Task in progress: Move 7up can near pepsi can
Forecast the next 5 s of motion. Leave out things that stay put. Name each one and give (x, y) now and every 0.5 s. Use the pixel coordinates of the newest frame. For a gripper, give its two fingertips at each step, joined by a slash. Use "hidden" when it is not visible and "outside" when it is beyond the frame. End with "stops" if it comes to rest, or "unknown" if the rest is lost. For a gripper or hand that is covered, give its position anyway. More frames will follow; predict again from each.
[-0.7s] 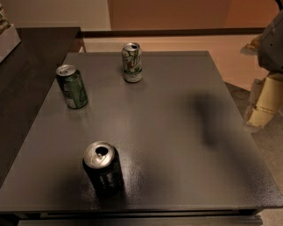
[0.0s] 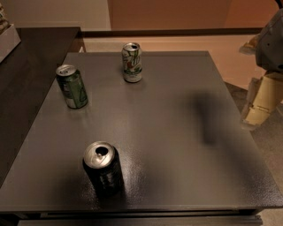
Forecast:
robot gripper with beige fingers: (247, 126)/(241, 50) (221, 114)/(221, 48) (196, 102)/(202, 46) (172, 92)/(184, 44) (156, 84)/(174, 41) (143, 77)/(165, 39) (135, 73)/(157, 40) (128, 72)/(151, 41) (123, 71)/(146, 43) (122, 69)/(140, 46) (125, 63)/(134, 53)

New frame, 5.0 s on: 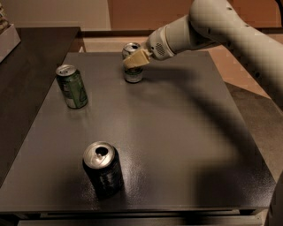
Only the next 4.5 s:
white and green 7up can: (133, 63) (139, 68) (145, 74) (150, 82) (149, 97) (147, 111) (146, 123) (144, 134) (143, 145) (142, 150)
robot gripper with beige fingers: (125, 63)/(134, 53) (132, 69)/(140, 56) (139, 74)/(147, 60) (145, 84)/(151, 67) (145, 101)/(149, 81) (144, 117)/(145, 93) (143, 130)/(143, 104) (142, 143)/(141, 114) (141, 155)/(139, 124) (139, 162)/(136, 130)

